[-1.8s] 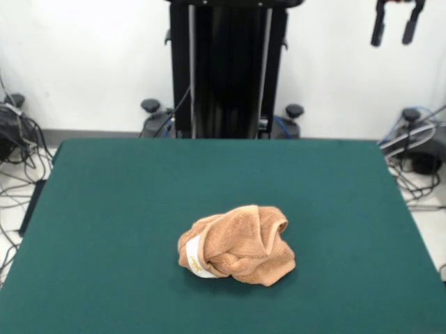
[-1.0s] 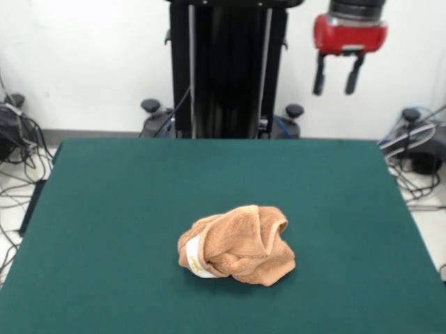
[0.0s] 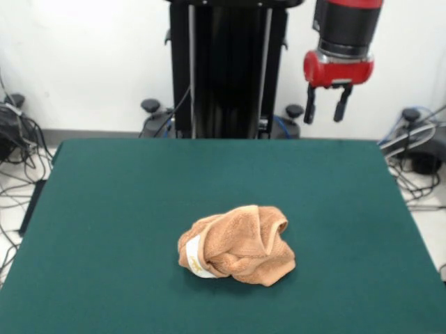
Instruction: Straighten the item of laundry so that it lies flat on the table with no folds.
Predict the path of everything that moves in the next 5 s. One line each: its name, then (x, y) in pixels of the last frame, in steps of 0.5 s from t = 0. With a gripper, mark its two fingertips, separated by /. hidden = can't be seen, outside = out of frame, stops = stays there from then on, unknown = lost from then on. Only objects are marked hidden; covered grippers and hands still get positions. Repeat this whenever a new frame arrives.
gripper: (337, 120)/(316, 123) (328, 139)/(307, 141) (300, 149)/(278, 151) (292, 161)/(271, 164) (291, 177)/(272, 181) (290, 182)/(271, 185) (286, 188)/(266, 191) (280, 202)/(259, 205) (274, 219)/(253, 222) (274, 221)/(253, 225) (285, 219)/(265, 223)

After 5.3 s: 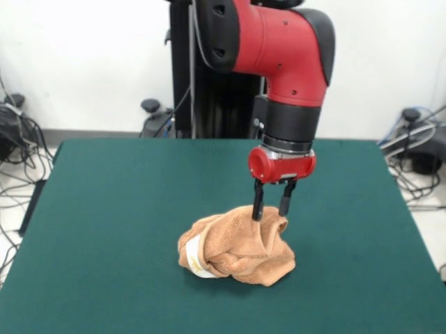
gripper: (282, 214)/(264, 218) (268, 205)/(252, 208) (254, 200)/(237, 202) (240, 198)/(224, 199) (247, 198)/(231, 198) (262, 196)/(248, 195) (248, 203)/(233, 201) (244, 202)/(229, 199) (266, 204)/(252, 200) (271, 214)/(258, 209) (258, 217)/(245, 213)

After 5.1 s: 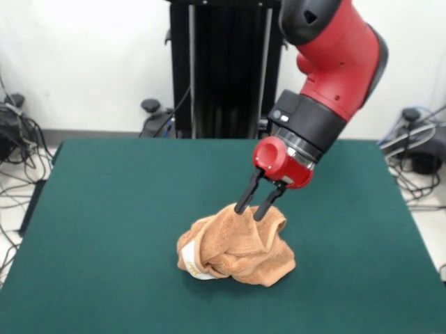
gripper: (256, 219)/(243, 214) (249, 226)/(237, 221) (259, 226)/(248, 221) (273, 215)/(260, 208) (272, 216)/(259, 209) (269, 224)/(258, 218) (265, 225)/(255, 220) (257, 219)/(247, 214) (257, 222)/(247, 216) (250, 224)/(240, 217) (247, 228)/(237, 222)

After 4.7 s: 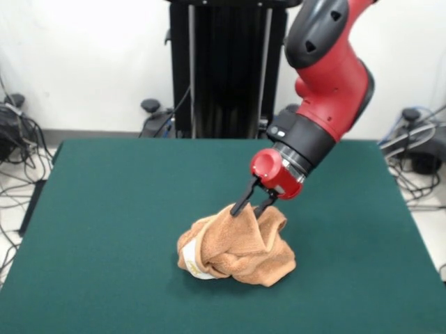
orange towel: (238, 245) (238, 245) (238, 245) (237, 242) (230, 234) (220, 226) (221, 219) (226, 211) (216, 196) (215, 183) (225, 176)
gripper: (247, 224)/(237, 217) (251, 232)/(242, 226) (248, 230)/(248, 230) (243, 226)/(243, 226) (231, 203)/(231, 203) (206, 183)/(206, 183) (207, 169)/(207, 169) (220, 157)/(220, 157) (218, 130)/(218, 130) (238, 107)/(238, 107) (245, 108)/(245, 108)

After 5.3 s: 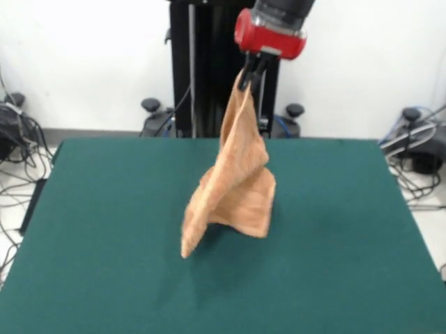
orange towel: (231, 174) (243, 149) (243, 136) (209, 147) (171, 154) (189, 149) (244, 141) (310, 141) (313, 132) (329, 118) (332, 112)
gripper: (249, 91)/(249, 91) (252, 48)/(252, 48) (248, 33)/(248, 33) (196, 43)/(196, 43) (149, 50)/(149, 50) (170, 49)/(170, 49) (267, 48)/(267, 48) (323, 50)/(323, 50) (323, 47)/(323, 47) (347, 26)/(347, 26) (338, 25)/(338, 25)

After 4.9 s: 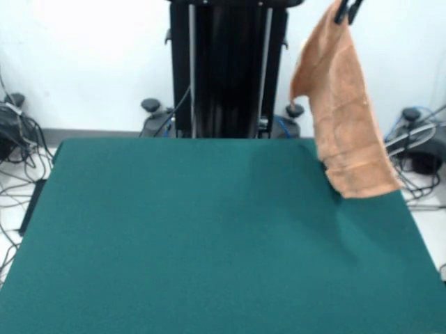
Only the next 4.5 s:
orange towel: (342, 109) (295, 130) (271, 173) (259, 181) (257, 184) (258, 190) (258, 198) (257, 204) (256, 207) (253, 208)
gripper: (344, 25)/(344, 25) (302, 53)/(302, 53) (251, 105)/(251, 105) (228, 111)/(228, 111) (220, 116)/(220, 116) (217, 126)/(217, 126) (214, 144)/(214, 144) (210, 157)/(210, 157) (204, 166)/(204, 166) (197, 170)/(197, 170)

